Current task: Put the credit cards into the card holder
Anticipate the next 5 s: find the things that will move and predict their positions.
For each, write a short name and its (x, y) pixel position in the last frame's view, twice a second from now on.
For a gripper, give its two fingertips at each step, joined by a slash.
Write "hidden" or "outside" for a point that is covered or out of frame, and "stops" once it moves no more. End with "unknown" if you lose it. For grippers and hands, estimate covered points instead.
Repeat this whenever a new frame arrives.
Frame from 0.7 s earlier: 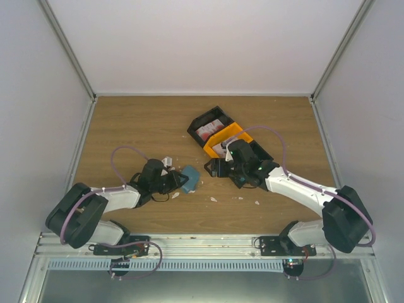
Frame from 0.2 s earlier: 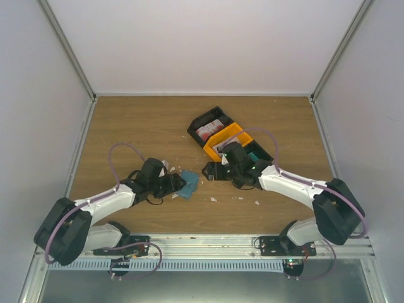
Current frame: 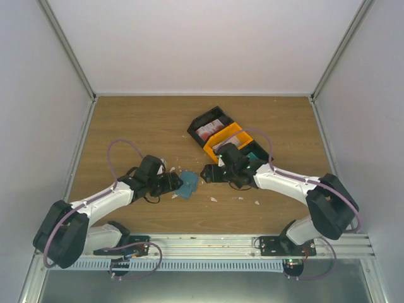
robot's left gripper: (168, 187)/(182, 182) (176, 188)/(185, 185) (183, 191)/(190, 188) (175, 189)/(183, 186) (182, 193)/(186, 191) (181, 191)/(187, 189) stops
robot's right gripper: (201, 175)/(216, 174) (192, 183)/(208, 181) (199, 184)/(213, 182) (194, 182)/(204, 180) (201, 182)/(202, 182) (199, 181)/(202, 180) (200, 182)/(201, 182) (194, 179)/(195, 179) (192, 179)/(193, 179) stops

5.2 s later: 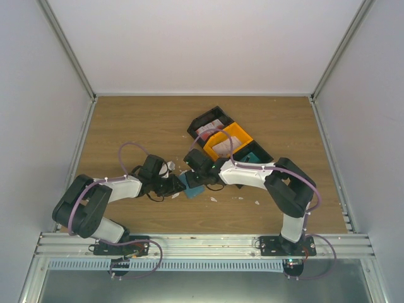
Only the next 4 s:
robot's left gripper: (182, 189)/(185, 188) (182, 189)/(185, 188) (182, 189)/(185, 188) (182, 189)/(185, 188) (182, 189)/(185, 188) (182, 189)/(185, 188) (176, 180)/(184, 178) (157, 143)/(176, 143) (107, 135)/(134, 143)
robot's right gripper: (190, 179)/(191, 179) (190, 179)/(191, 179) (189, 180)/(190, 180) (190, 181)/(190, 180) (190, 182)/(190, 182) (190, 182)/(190, 182) (189, 176)/(200, 173) (218, 154)/(244, 150) (279, 143)/(307, 145)

